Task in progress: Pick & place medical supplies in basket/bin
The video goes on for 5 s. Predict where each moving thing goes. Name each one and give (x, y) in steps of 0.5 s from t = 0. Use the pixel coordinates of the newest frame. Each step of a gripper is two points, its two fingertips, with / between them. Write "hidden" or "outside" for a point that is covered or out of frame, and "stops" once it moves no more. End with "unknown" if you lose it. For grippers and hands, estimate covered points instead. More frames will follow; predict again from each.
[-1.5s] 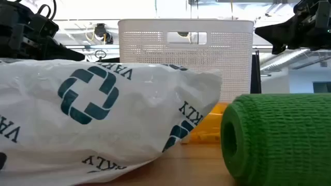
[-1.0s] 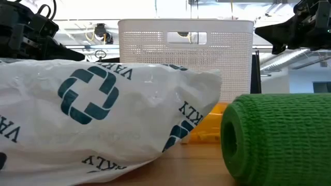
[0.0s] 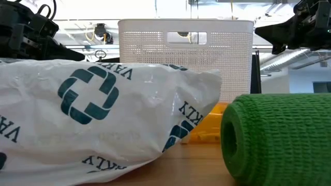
robot's right gripper: (255, 40)/(255, 40) (255, 40)/(255, 40) (255, 40)/(255, 40) (255, 40)/(255, 40) (255, 39)/(255, 39) (260, 13)/(260, 13) outside outside outside/(256, 20) outside/(283, 91) outside/(290, 118)

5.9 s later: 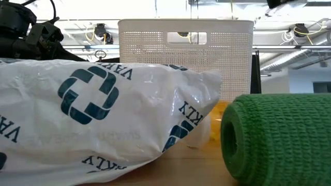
robot's left gripper: (89, 65)/(89, 63) (89, 65)/(89, 63) (90, 62)/(89, 60) (90, 62)/(89, 61) (89, 64)/(89, 63) (89, 65)/(89, 64) (89, 65)/(89, 64) (89, 65)/(89, 64) (89, 65)/(89, 64) (88, 64)/(87, 62) (73, 19)/(69, 17)
robot's right gripper: outside outside outside (173, 53)/(172, 53) (173, 98)/(172, 97) (174, 89)/(173, 88) (177, 44)/(177, 46) outside outside (261, 15)/(261, 15) (259, 20)/(259, 20)

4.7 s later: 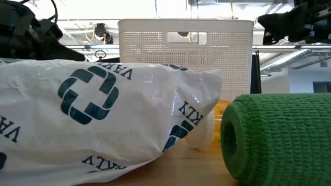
white Vakly plastic packet: (98, 120) (98, 120) (98, 120) (98, 120) (98, 120) (99, 117) (100, 108) (101, 98) hidden hidden hidden
orange pill bottle with white cap: (222, 124) (222, 124) (222, 124) (222, 124) (222, 124) (222, 124) (223, 124) (223, 123) (231, 123) (236, 122) (240, 122)
robot's left gripper: (86, 56)/(84, 54) (77, 12)/(75, 9) outside outside outside (9, 117)/outside outside outside outside outside outside
robot's right gripper: (259, 19)/(259, 19) (259, 19)/(259, 19) (259, 14)/(259, 14) (260, 10)/(260, 10) (256, 15)/(256, 15) (250, 21)/(250, 21) (250, 20)/(250, 20) (250, 22)/(250, 22) (250, 23)/(250, 23) stops

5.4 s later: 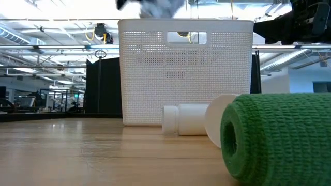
robot's left gripper: (155, 7)/(155, 7) (180, 73)/(180, 73) (177, 84)/(177, 84) (178, 92)/(178, 91) (175, 39)/(173, 39) outside (96, 20)/(96, 20) (87, 32)/(87, 32) (89, 55)/(89, 54) (90, 55)/(90, 55) (90, 49)/(90, 49)
robot's right gripper: (250, 25)/(250, 25) (250, 25)/(250, 25) (250, 26)/(250, 26) (250, 26)/(250, 26) (250, 26)/(250, 26) (252, 24)/(252, 24) (253, 23)/(253, 23) (253, 21)/(253, 21) (254, 19)/(254, 19) outside outside

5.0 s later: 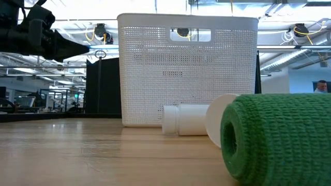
orange pill bottle with white cap: (244, 122) (244, 122) (244, 122) (229, 74) hidden hidden hidden hidden hidden hidden hidden
robot's right gripper: outside (268, 75)/(224, 71) (264, 129)/(227, 115) (240, 70)/(217, 72) outside outside outside (182, 15)/(182, 19) (174, 74)/(175, 75) (179, 98)/(180, 98) (180, 97)/(182, 97)

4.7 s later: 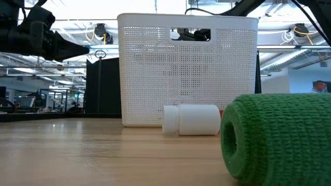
robot's left gripper: (91, 51)/(90, 50) (90, 55)/(90, 55) (90, 56)/(90, 56) (91, 54)/(90, 53) (90, 52)/(90, 52) (90, 56)/(90, 55) (91, 44)/(91, 43) outside outside outside (184, 61)/(188, 59)
robot's right gripper: (179, 97)/(181, 97) (180, 81)/(182, 82) outside outside (255, 10)/(255, 10) (258, 20)/(258, 20) (262, 21)/(262, 21) outside (275, 5)/(275, 5) (278, 6)/(278, 6) (277, 11)/(277, 11)

